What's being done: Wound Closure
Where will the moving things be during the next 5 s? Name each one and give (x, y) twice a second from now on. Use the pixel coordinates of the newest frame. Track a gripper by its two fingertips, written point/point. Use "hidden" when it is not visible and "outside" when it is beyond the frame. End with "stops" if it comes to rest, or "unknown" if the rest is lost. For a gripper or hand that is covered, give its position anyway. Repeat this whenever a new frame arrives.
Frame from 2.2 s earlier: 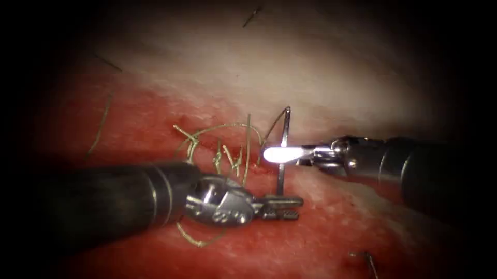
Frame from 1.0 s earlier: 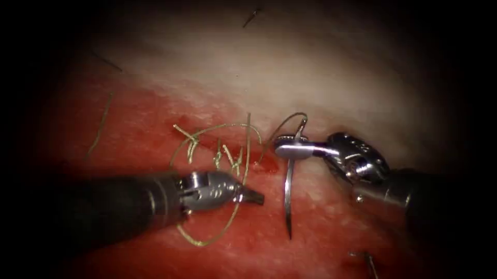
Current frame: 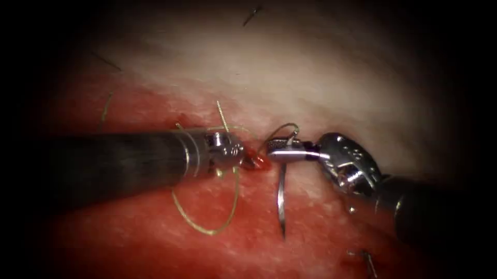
curved metal needle: (283, 184) (273, 155) (257, 142) (260, 140) (272, 146) (285, 153) (283, 155) (266, 142) (262, 146) (258, 150) (256, 156)
green suture thread: (224, 164) (225, 155) (218, 157) (217, 159) (218, 158) (219, 157) (219, 155) (215, 153) (215, 153) (214, 155) (211, 157)
left gripper: (261, 161)/(254, 168) (256, 171)/(245, 178) (239, 186)/(236, 195) (236, 194)/(234, 202) (246, 181)/(244, 189) (259, 164)/(255, 171) (252, 169)/(249, 174) (248, 173)/(245, 178) (249, 172)/(246, 179) (249, 172)/(246, 180) (242, 176)/(239, 191)
right gripper: (267, 144)/(267, 156) (262, 109)/(261, 122) (249, 100)/(246, 113) (251, 100)/(248, 112) (266, 105)/(263, 119) (283, 112)/(280, 126) (280, 115)/(278, 129) (262, 101)/(259, 114) (258, 105)/(255, 118) (255, 112)/(251, 125) (251, 120)/(247, 133)

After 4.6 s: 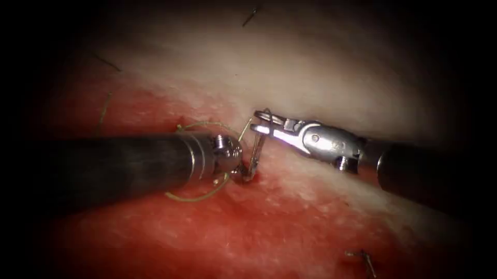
curved metal needle: (258, 151) (255, 157) (253, 161) stops
green suture thread: (214, 155) (210, 158) (206, 160) (201, 161) stops
left gripper: (249, 172)/(246, 180) (240, 177)/(237, 193) (241, 193)/(238, 212) (249, 212)/(246, 228) (245, 210)/(243, 227) (245, 210)/(243, 228) (244, 210)/(243, 227) stops
right gripper: (255, 113)/(251, 126) (250, 121)/(246, 135) (248, 127)/(244, 140) (248, 127)/(245, 141) (248, 126)/(245, 140) (250, 124)/(247, 138) (252, 123)/(249, 137) (250, 124)/(247, 138) (250, 121)/(248, 135) (249, 117)/(247, 131) (247, 119)/(245, 132)

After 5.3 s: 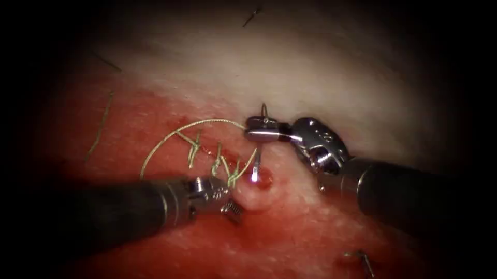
curved metal needle: (256, 164) (258, 159) (257, 170) (257, 178) (258, 187) (259, 184) (259, 181) (260, 180) (262, 175) (256, 164) (252, 170)
left gripper: (242, 209)/(239, 224) (240, 209)/(237, 226) (241, 206)/(237, 222) (240, 205)/(236, 222) (238, 205)/(235, 222) (247, 201)/(236, 225) (256, 198)/(237, 228) (263, 194)/(245, 225) (269, 202)/(257, 222) (267, 202)/(262, 212) (261, 204)/(257, 216)
right gripper: (246, 122)/(245, 134) (248, 126)/(246, 135) (246, 157)/(245, 161) (254, 155)/(258, 167) (262, 153)/(271, 174) (278, 153)/(287, 175) (294, 153)/(302, 177) (291, 153)/(298, 176) (290, 153)/(297, 177) (290, 153)/(297, 177) (288, 149)/(295, 172)

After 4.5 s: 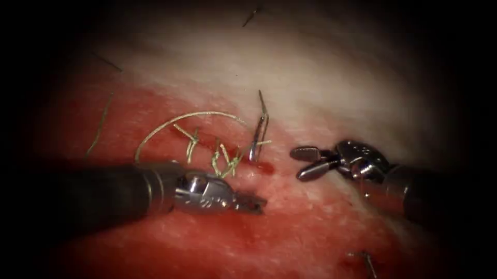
curved metal needle: (256, 164) (252, 170) (249, 177) (245, 176) (236, 157) (228, 160) (229, 164) (217, 154) (201, 143) (187, 137) (180, 137)
green suture thread: (203, 150) (203, 152) (204, 155) (205, 156) (209, 151) (213, 144) (215, 143) (233, 146) (236, 143) stops
left gripper: (267, 202)/(262, 212) (261, 204)/(257, 216) (255, 205)/(252, 219) (248, 204)/(244, 220) (234, 201)/(230, 220) (223, 214)/(218, 235) (223, 220)/(217, 241) (210, 205)/(205, 225) (194, 193)/(189, 213) (181, 187)/(176, 207) (173, 186)/(168, 207)
right gripper: (290, 153)/(297, 177) (288, 149)/(295, 172) (287, 145)/(293, 168) (285, 144)/(291, 166) (277, 151)/(283, 178) (262, 162)/(260, 192) (246, 168)/(244, 179) (247, 206)/(246, 211) (248, 210)/(249, 236) (247, 207)/(250, 242) (248, 205)/(249, 225)

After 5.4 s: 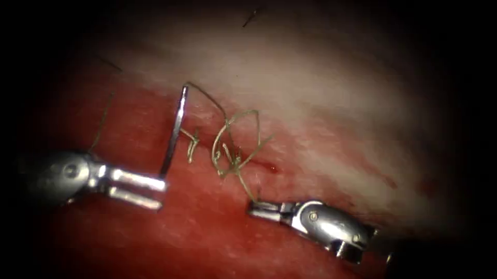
curved metal needle: (175, 136) (166, 133) (158, 129) (155, 127) (154, 126) (154, 126) (117, 108) (125, 113) (128, 114) (132, 116) (132, 112)
green suture thread: (235, 143) (226, 166) (212, 160) (212, 155) (215, 155) (216, 161) (198, 155) (200, 156) (201, 156) (207, 144) (204, 142)
left gripper: (166, 186)/(162, 207) (155, 183)/(150, 203) (146, 178)/(141, 198) (144, 175)/(139, 195) (143, 174)/(138, 193) (142, 173)/(137, 192) (100, 154)/(96, 174) (109, 159)/(104, 179) (114, 161)/(109, 180) (117, 164)/(113, 184) (118, 157)/(113, 177)
right gripper: (249, 205)/(248, 212) (232, 243)/(231, 261) (241, 204)/(241, 248) (248, 188)/(246, 214) (245, 215)/(243, 223) (233, 244)/(231, 252) (274, 192)/(278, 235) (274, 120)/(268, 149) (257, 117)/(255, 126) (262, 91)/(260, 96) (267, 106)/(264, 124)

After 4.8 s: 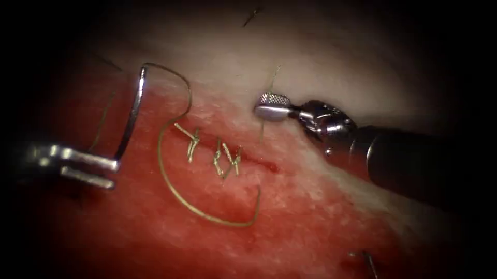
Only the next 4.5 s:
curved metal needle: (133, 118) (130, 102) (122, 120) (114, 138) (111, 145) (111, 145) (107, 142) (89, 129) (77, 133) (104, 151)
green suture thread: (206, 145) (201, 137) (199, 133) (197, 128) (196, 126) (196, 126) (195, 127) (190, 132) (191, 144) (226, 151)
left gripper: (119, 165)/(114, 185) (116, 145)/(112, 164) (98, 129)/(93, 140) (79, 113)/(74, 116) (89, 98)/(86, 106) (117, 84)/(119, 104) (140, 74)/(145, 100) (142, 77)/(142, 90) (148, 83)/(147, 92) (195, 97)/(193, 109)
right gripper: (258, 98)/(255, 111) (282, 118)/(277, 143) (287, 128)/(282, 154) (292, 138)/(288, 166) (292, 143)/(288, 171) (290, 144)/(286, 173) (289, 145)/(284, 174) (291, 146)/(286, 175) (290, 138)/(285, 170) (261, 147)/(258, 164)

